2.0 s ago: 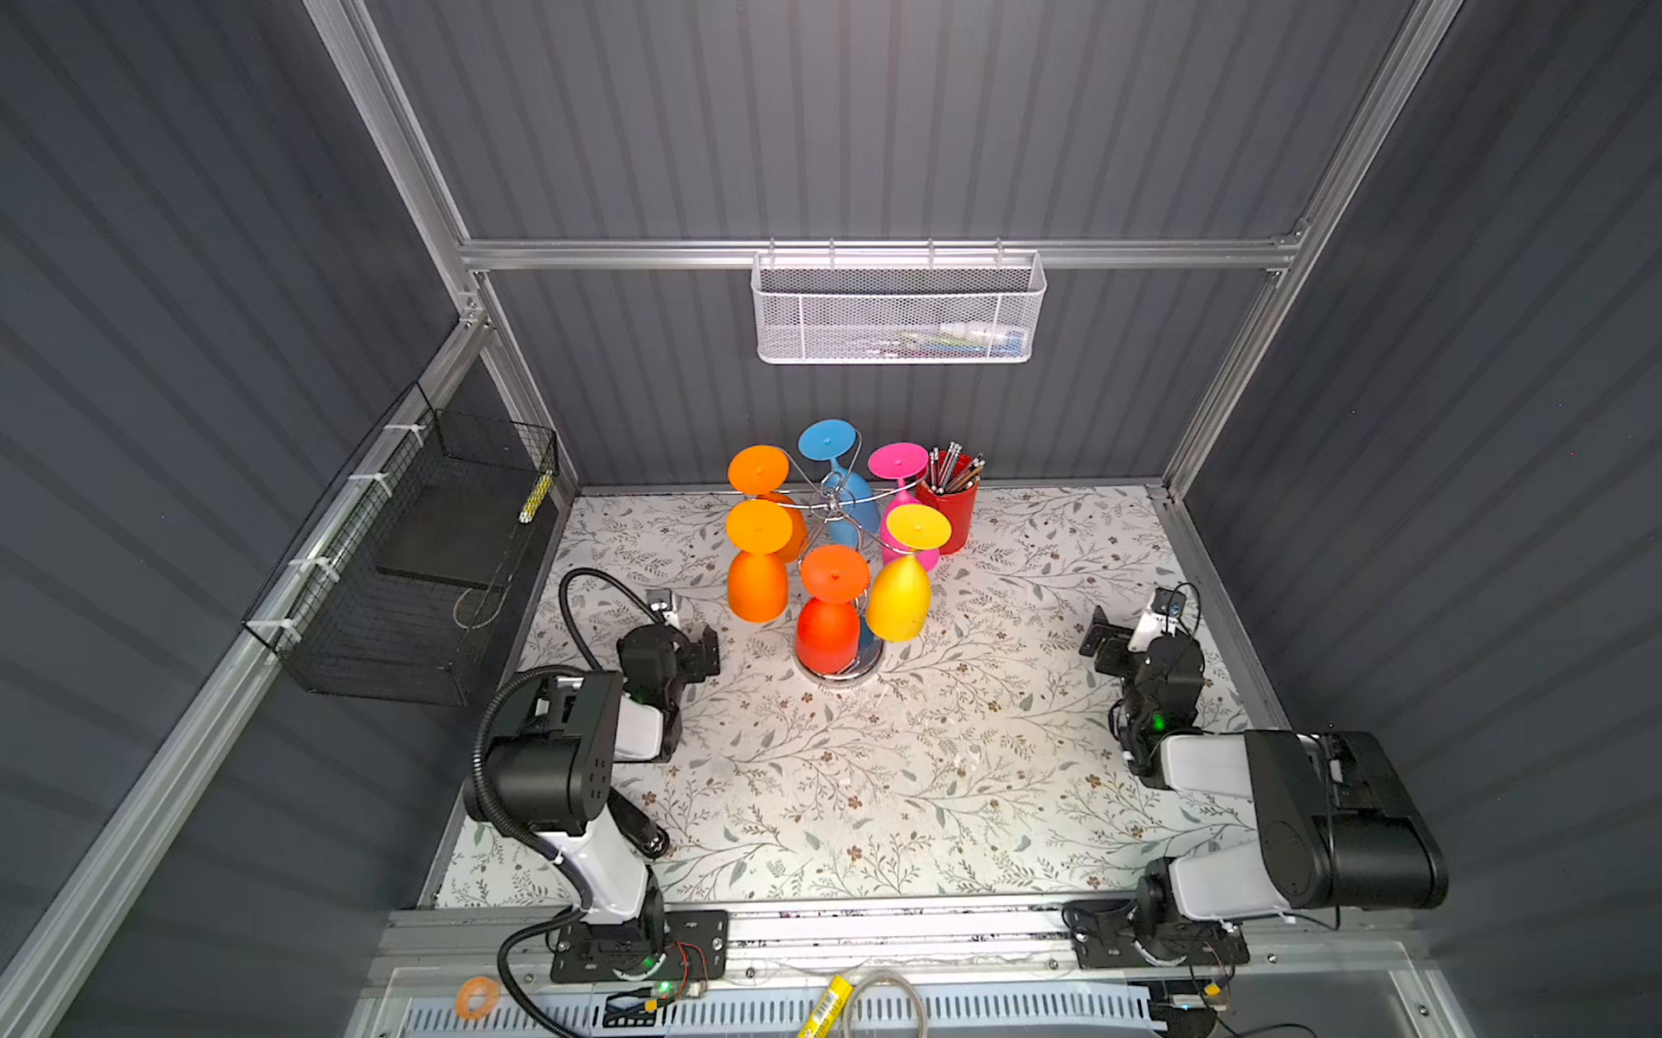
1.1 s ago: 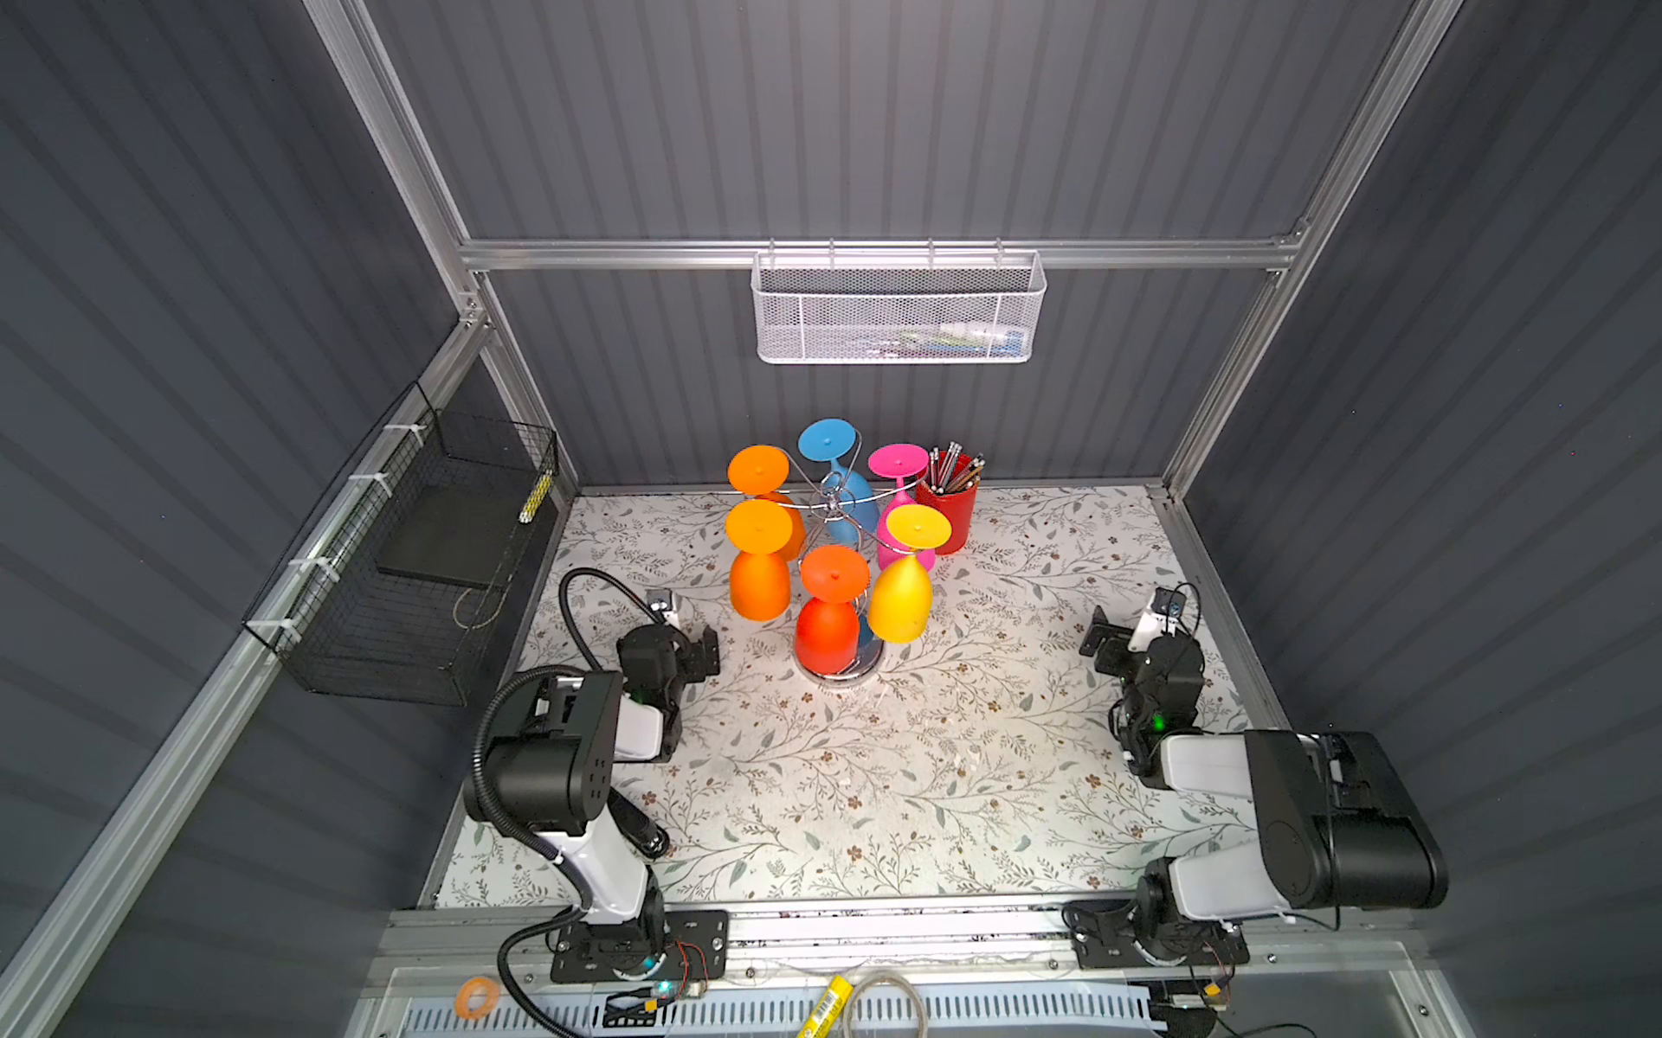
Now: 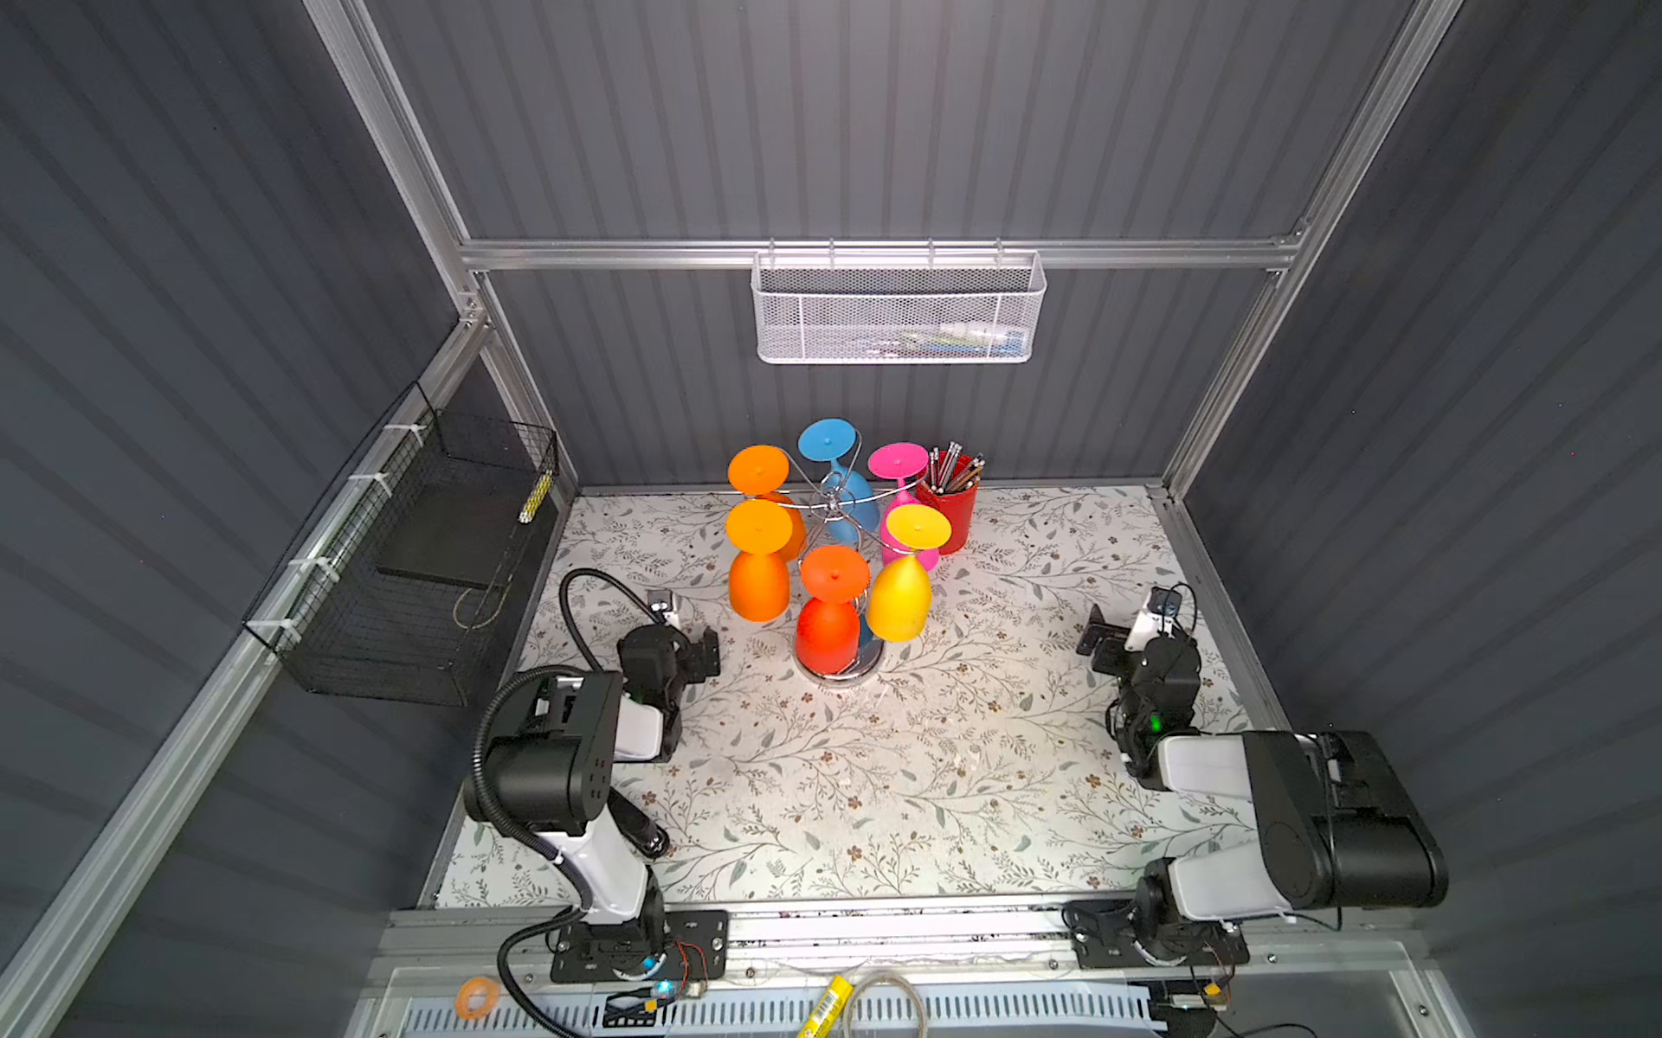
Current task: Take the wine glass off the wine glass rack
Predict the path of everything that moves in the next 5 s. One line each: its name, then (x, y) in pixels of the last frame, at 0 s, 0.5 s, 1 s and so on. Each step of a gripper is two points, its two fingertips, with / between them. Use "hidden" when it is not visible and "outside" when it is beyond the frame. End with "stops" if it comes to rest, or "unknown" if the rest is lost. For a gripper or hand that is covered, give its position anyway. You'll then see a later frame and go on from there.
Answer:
robot's left gripper: (648, 634)/(708, 630) (646, 628)/(707, 624) (637, 606)/(699, 598) (619, 605)/(683, 588) (594, 580)/(655, 553) (617, 574)/(676, 544) (617, 571)/(677, 542) (628, 559)/(688, 538) (633, 585)/(693, 564) stops
robot's right gripper: (1093, 608)/(1159, 621) (1093, 609)/(1161, 622) (1113, 593)/(1184, 614) (1116, 592)/(1186, 615) (1084, 556)/(1146, 575) (997, 549)/(1045, 563) (973, 533)/(995, 554) (968, 568)/(988, 588) (917, 643)/(935, 655) (882, 639)/(898, 651) (869, 644)/(884, 659)

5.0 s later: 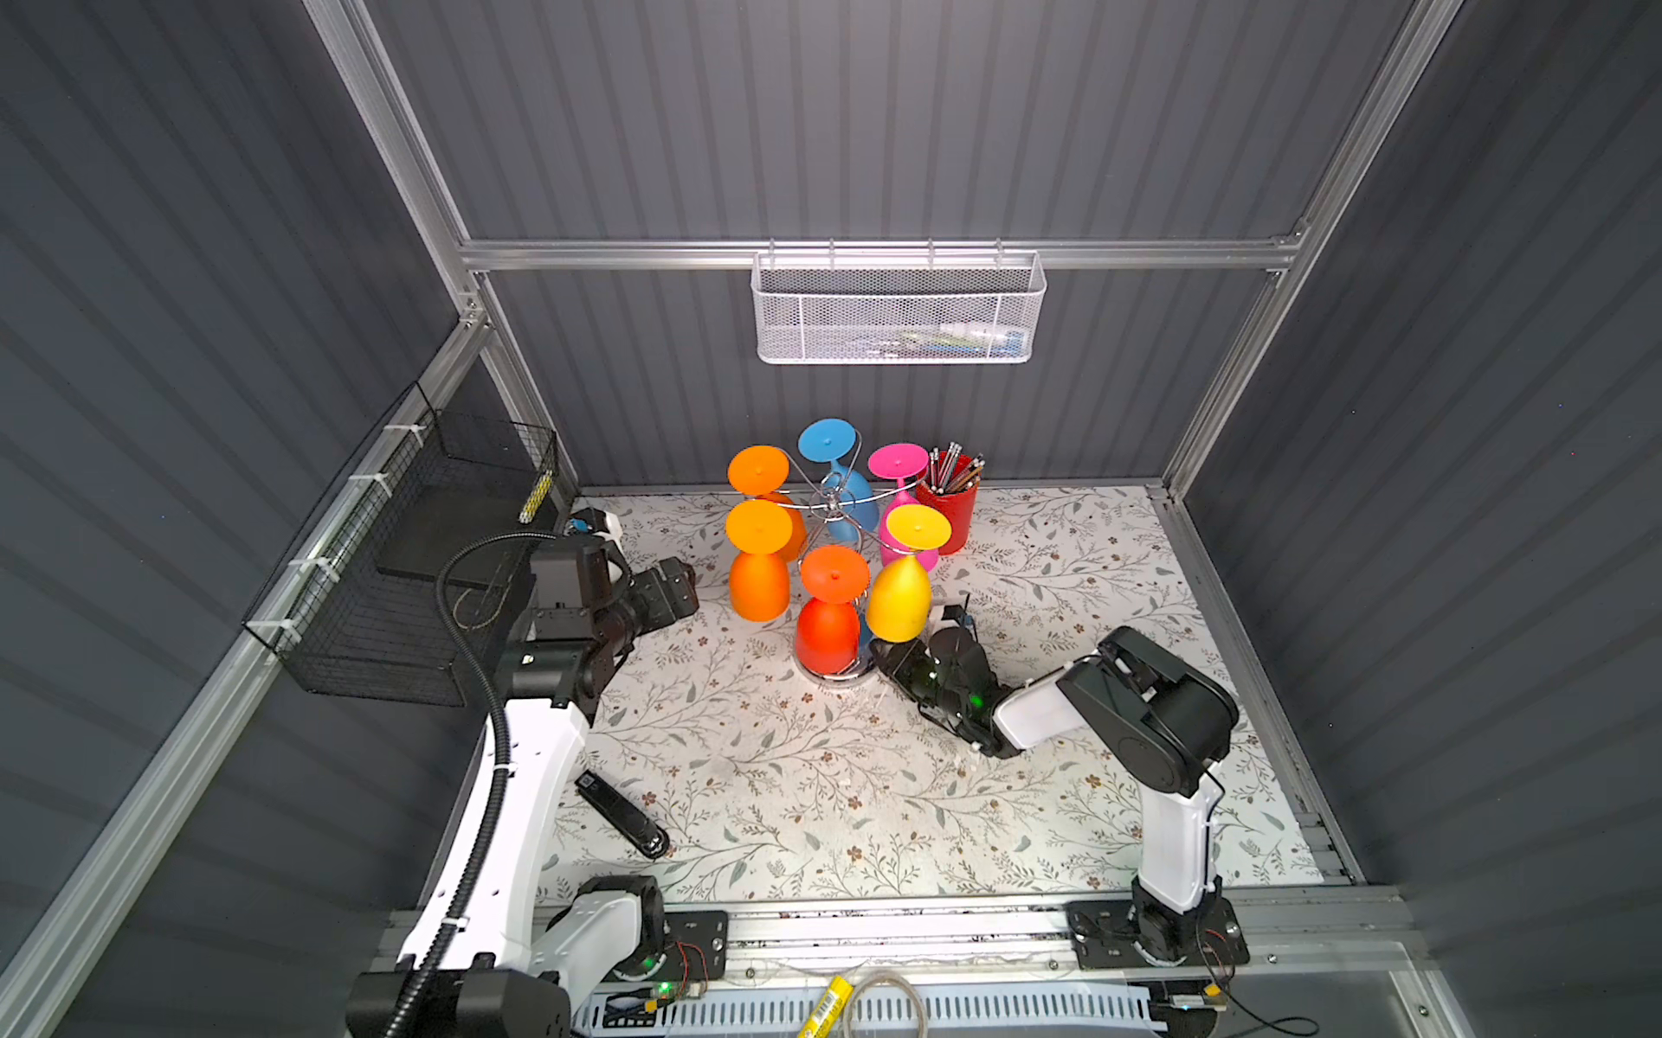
yellow wine glass: (904, 579) (876, 568) (845, 552) (839, 548) (839, 548) (837, 548) (832, 545) (827, 539) (834, 542) (841, 527) (833, 522)
chrome wine glass rack: (836, 581) (807, 567) (779, 555) stops
red wine glass: (828, 615) (796, 602) (768, 587) stops
light orange wine glass: (758, 566) (730, 553) (699, 544) stops
orange wine glass: (771, 509) (741, 496) (709, 487) stops
blue wine glass: (841, 485) (811, 474) (778, 462) stops
pink wine glass: (904, 514) (873, 501) (842, 488) stops
robot's left gripper: (632, 593)/(693, 572) (631, 592)/(692, 570) (620, 594)/(683, 571) (619, 601)/(682, 577) (608, 601)/(670, 579) (593, 550)/(656, 529) (669, 519)/(734, 530) (688, 526)/(752, 546) stops
robot's right gripper: (869, 644)/(884, 659) (844, 633)/(856, 648) (814, 614)/(824, 630) (845, 636)/(855, 652) (915, 634)/(926, 650) (905, 557)/(920, 569) (873, 508)/(886, 523) (864, 493)/(873, 509) (860, 490)/(864, 500) (851, 485)/(853, 488) (851, 486)/(852, 488)

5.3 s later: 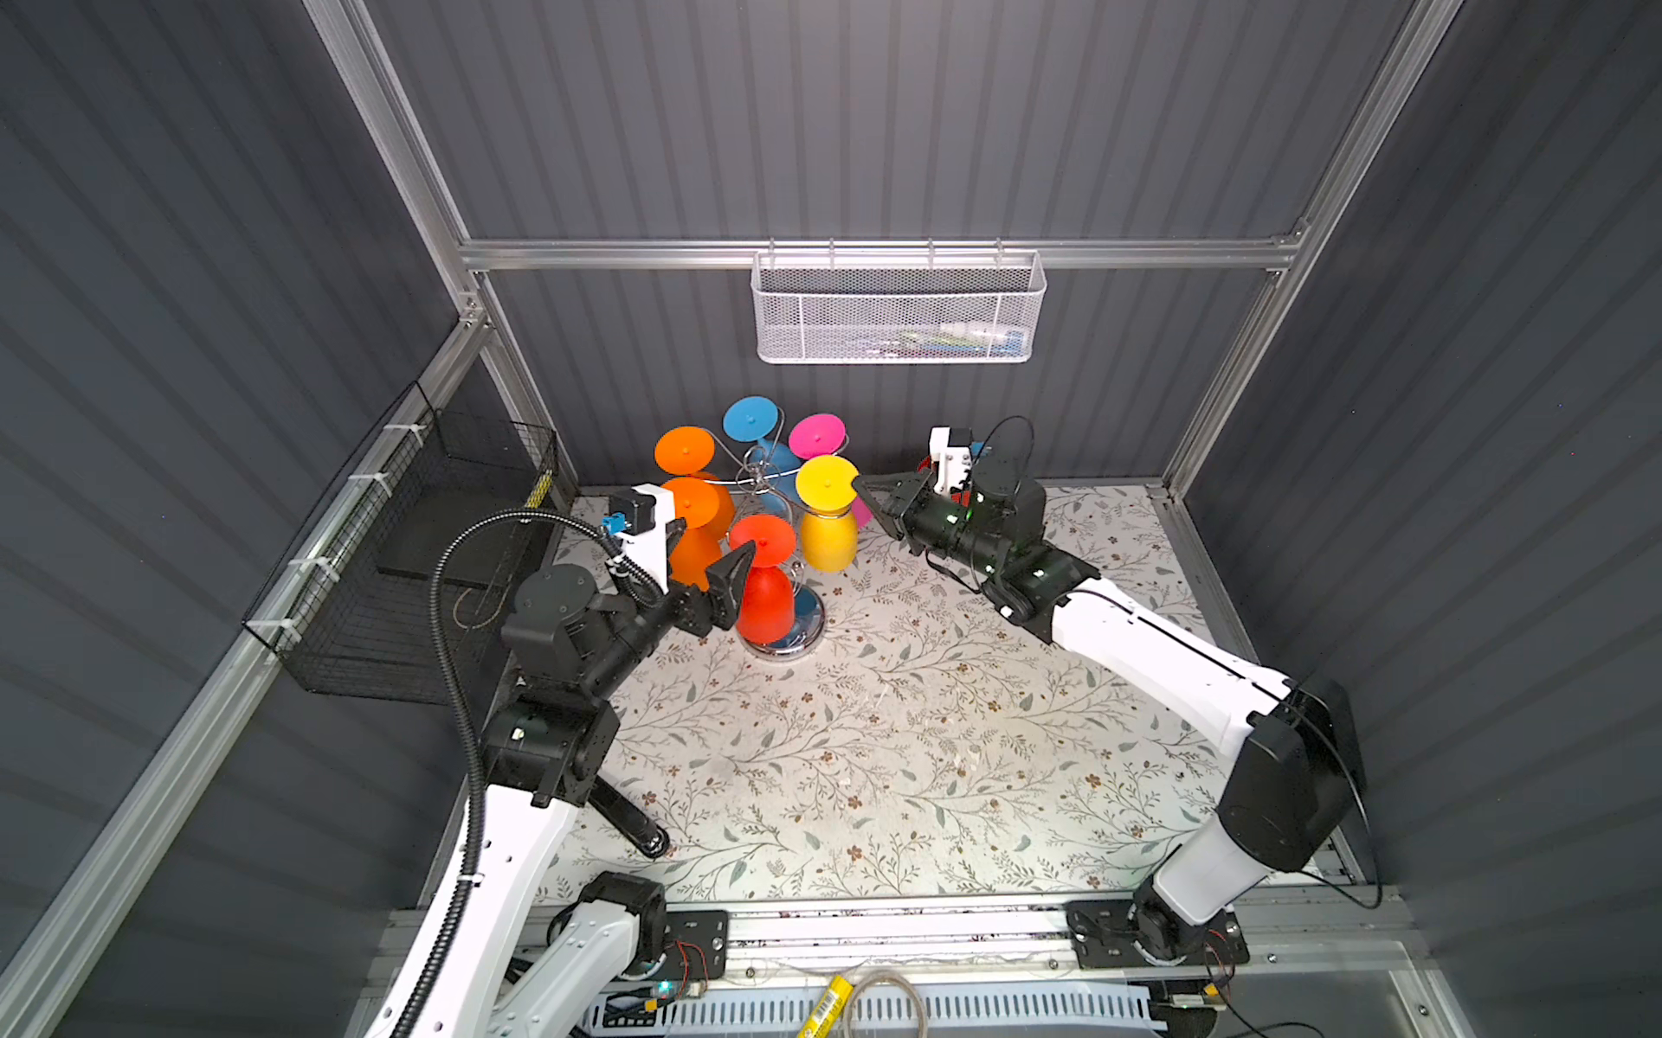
yellow wine glass: (828, 519) (828, 519) (808, 532) (815, 550) (813, 558) (794, 551) (799, 537) (826, 531) (883, 555) (943, 585) (966, 600)
red wine glass: (764, 584) (758, 584) (727, 589) stops
pink wine glass: (834, 480) (834, 480) (828, 493) (836, 501) (836, 506) (834, 508) (835, 503) (834, 498) (829, 509) stops
robot's left gripper: (689, 523)/(754, 545) (689, 523)/(754, 545) (690, 523)/(755, 546) (691, 523)/(756, 546) (691, 523)/(756, 546) (692, 525)/(757, 548) (694, 526)/(759, 549) (697, 527)/(761, 550) (712, 533)/(775, 556) (756, 541)/(816, 573) (903, 601)/(942, 667)
robot's right gripper: (853, 482)/(854, 483) (846, 486)/(847, 488) (824, 498)/(825, 500) (835, 515)/(836, 517) (835, 527)/(836, 528) (809, 527)/(810, 528) (811, 504)/(812, 505) (849, 498)/(850, 499) (912, 527)/(912, 529) (972, 565)/(974, 566) (987, 586)/(988, 588)

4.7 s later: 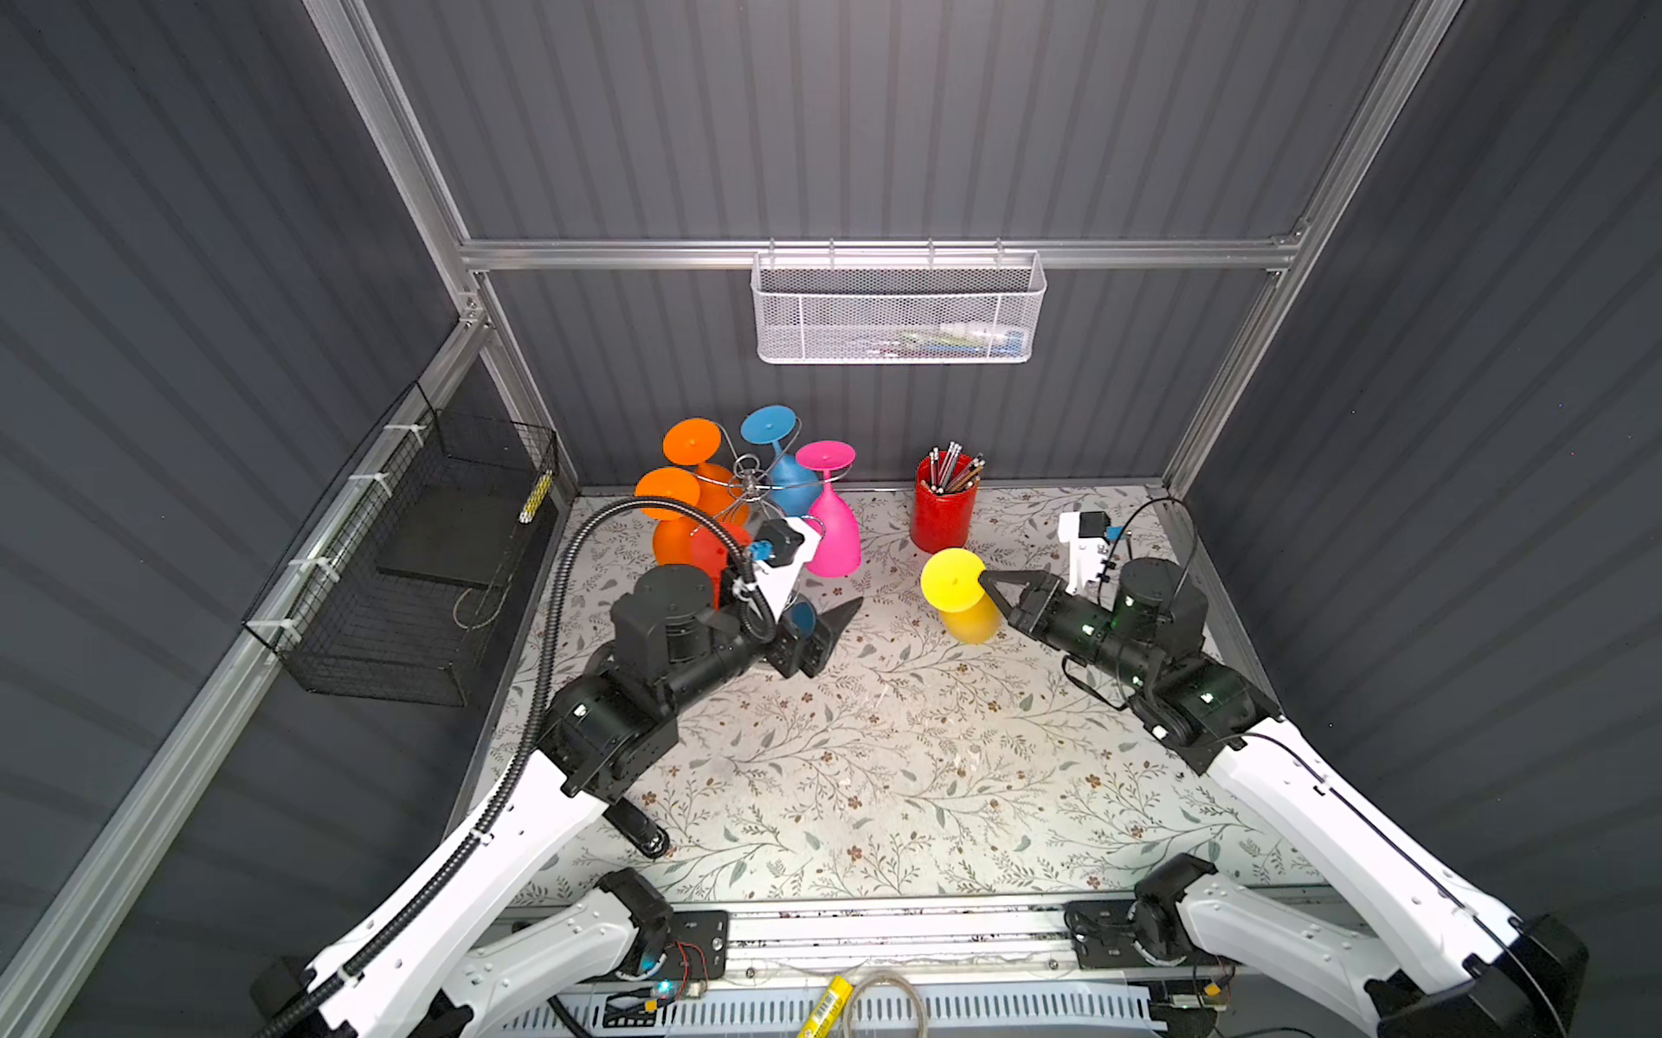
yellow wine glass: (963, 597) (967, 602) (972, 599) (973, 597) (976, 597) (981, 598) (987, 602) (1026, 615) (1023, 610) (1021, 590) (1028, 590)
robot's left gripper: (805, 554)/(861, 602) (949, 621)/(966, 674) (959, 599)/(967, 637) (976, 594)/(976, 626) (962, 573)/(961, 595) (958, 579)/(957, 581) (960, 580)/(961, 582) (961, 560)/(962, 562) (942, 567)/(944, 569) stops
robot's right gripper: (981, 577)/(982, 577) (988, 586)/(988, 588) (1001, 580)/(1001, 581) (1004, 580)/(1004, 581) (1004, 578)/(1003, 579) (1003, 574)/(1003, 575) (1024, 561)/(1030, 582) (1121, 555)/(1157, 566) (1109, 562)/(1151, 573) (1086, 576)/(1121, 584) (1066, 585)/(1089, 591)

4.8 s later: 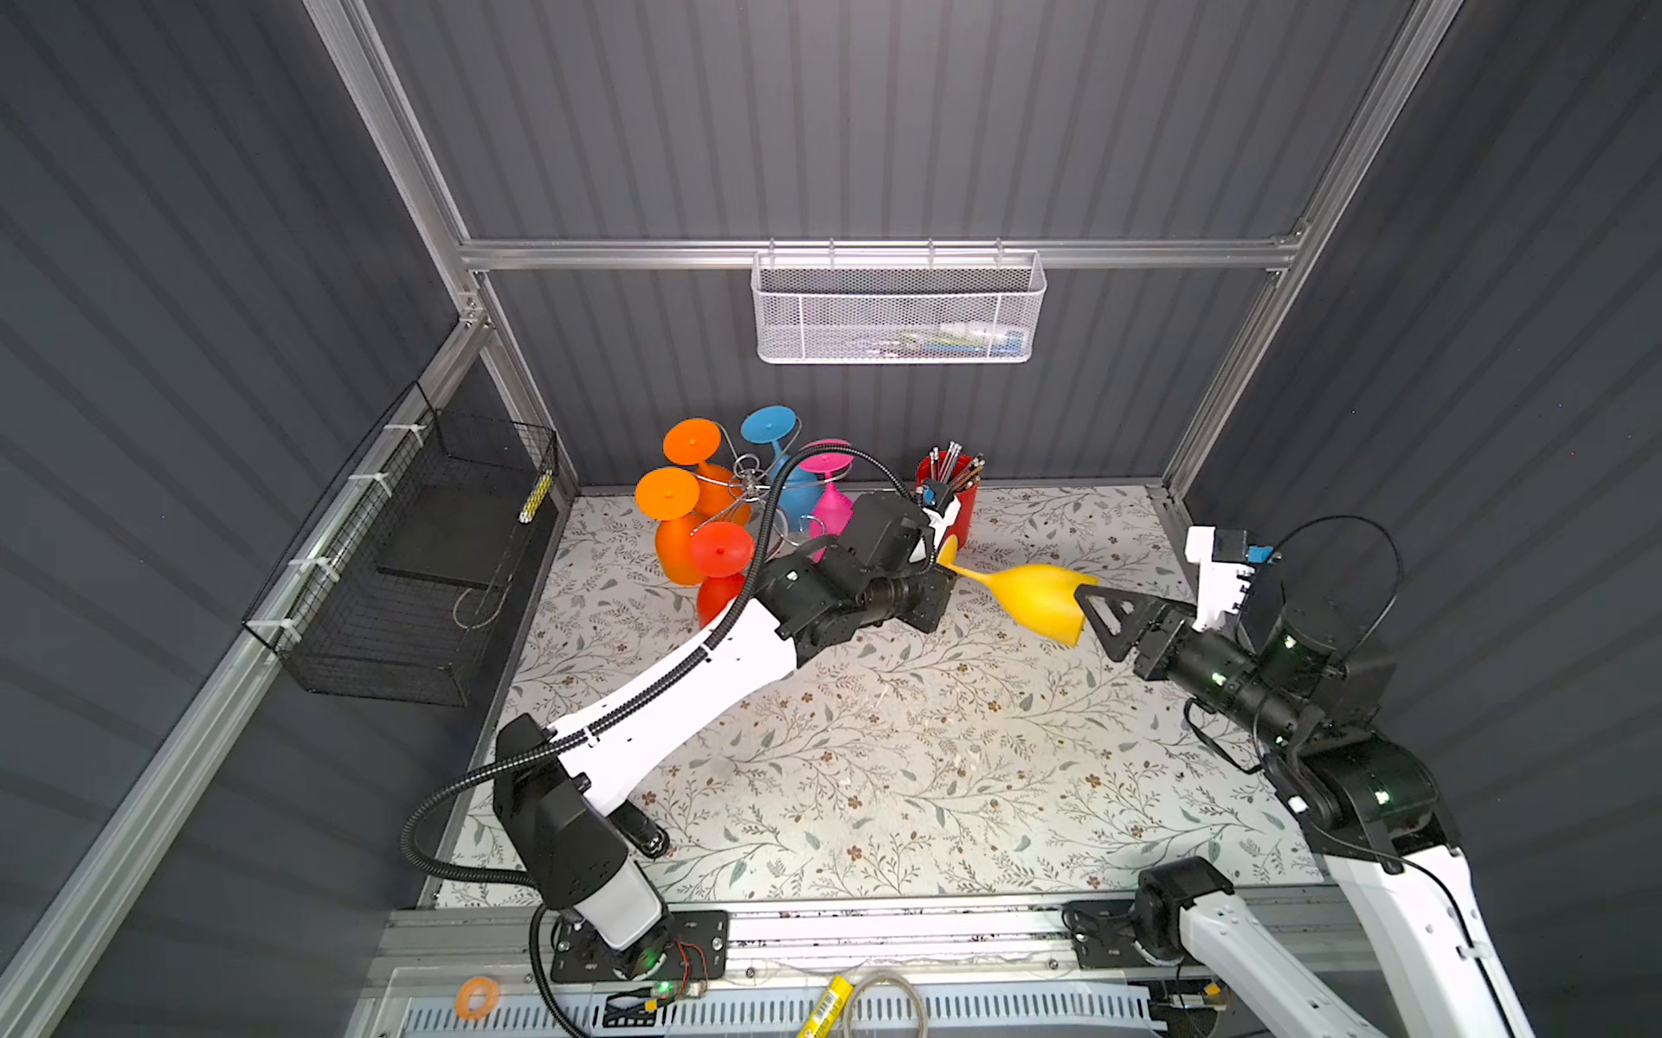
yellow wine glass: (1026, 592) (1031, 586) (1039, 567) (1070, 547) (1084, 529) (1059, 525) (1039, 527) (1024, 529) stops
robot's left gripper: (940, 577)/(942, 578) (945, 574)/(947, 575) (949, 565)/(951, 566) (911, 547)/(967, 569) (899, 551)/(961, 587) (936, 584)/(985, 655) (898, 597)/(944, 678) (898, 612)/(942, 691) (891, 597)/(939, 676) (857, 533)/(933, 590) (737, 524)/(827, 535)
robot's right gripper: (1077, 588)/(1105, 594) (1054, 576)/(1072, 582) (1045, 561)/(1046, 561) (1077, 541)/(1080, 541) (1067, 526)/(1070, 526) (1039, 508)/(1041, 508) (1016, 506)/(1018, 506) (999, 518)/(1003, 517) (976, 499)/(1014, 497) (984, 482)/(1037, 474) (937, 533)/(984, 518)

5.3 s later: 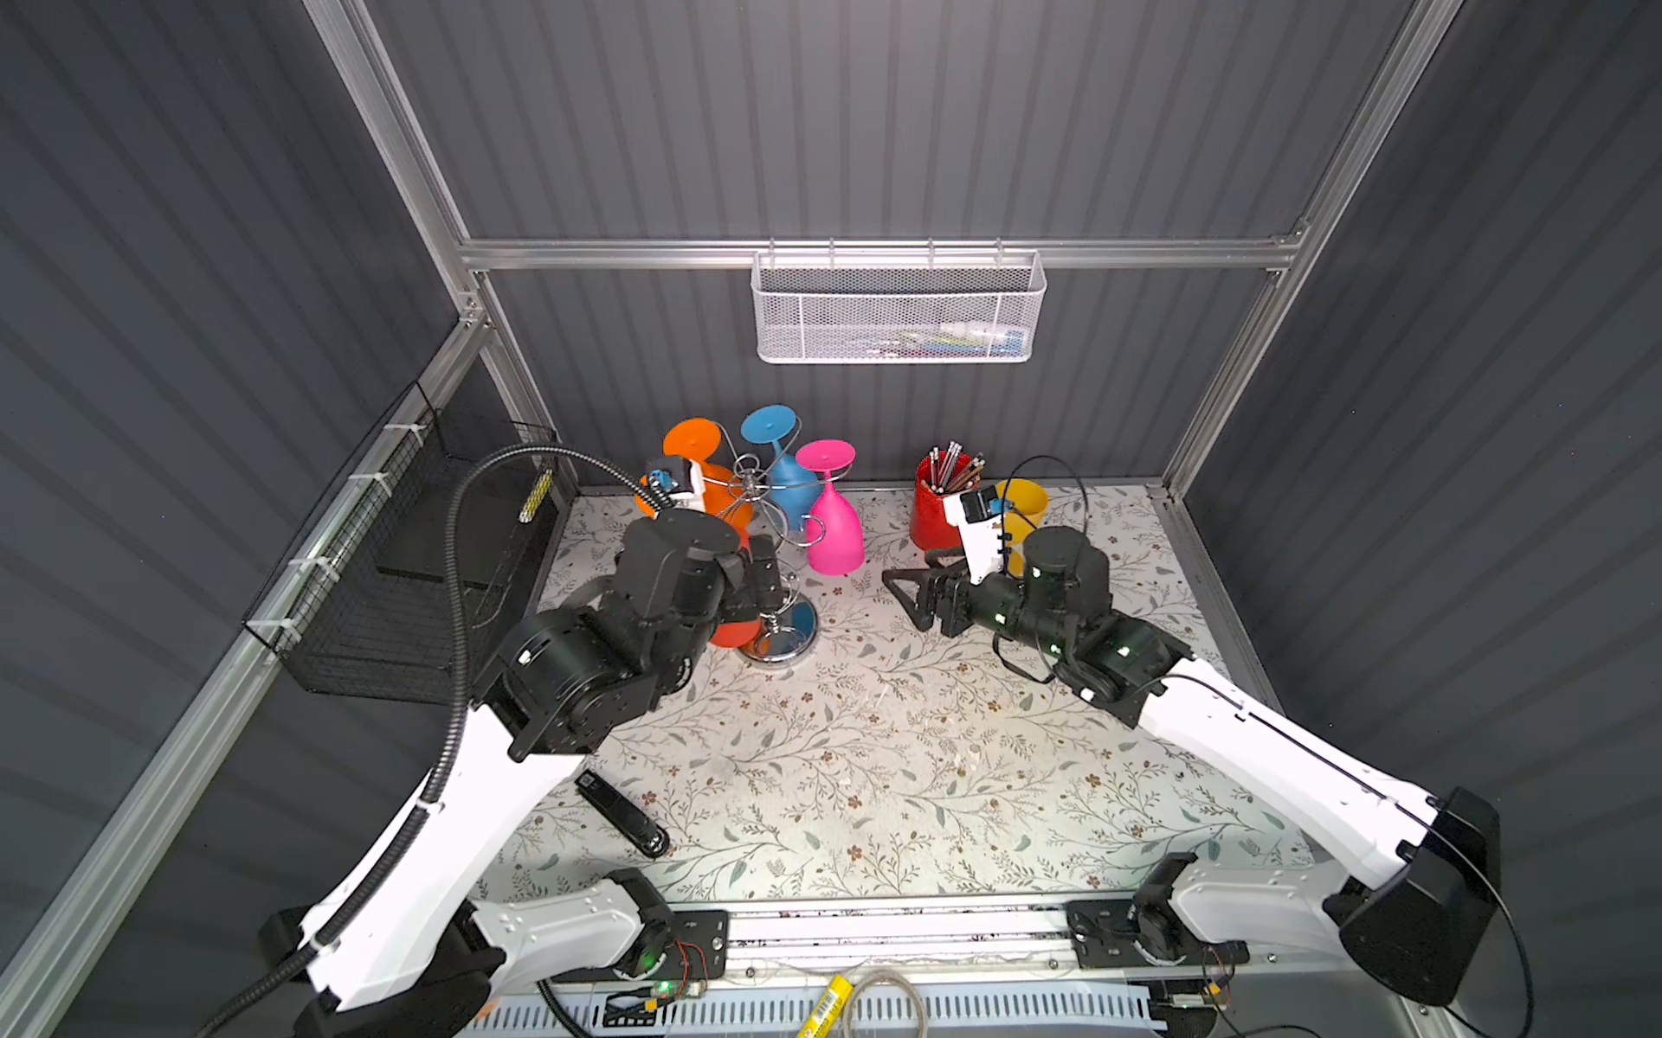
robot's left gripper: (680, 551)/(768, 543) (701, 576)/(777, 557) (683, 556)/(742, 527) (681, 559)/(726, 529) (699, 551)/(728, 529) (697, 552)/(728, 528) (685, 545)/(720, 518) (679, 548)/(717, 521) (675, 556)/(716, 529) (692, 548)/(730, 522) (694, 545)/(730, 519)
robot's right gripper: (884, 576)/(924, 556) (869, 591)/(905, 570) (868, 591)/(904, 568) (868, 590)/(903, 568) (867, 595)/(902, 572) stops

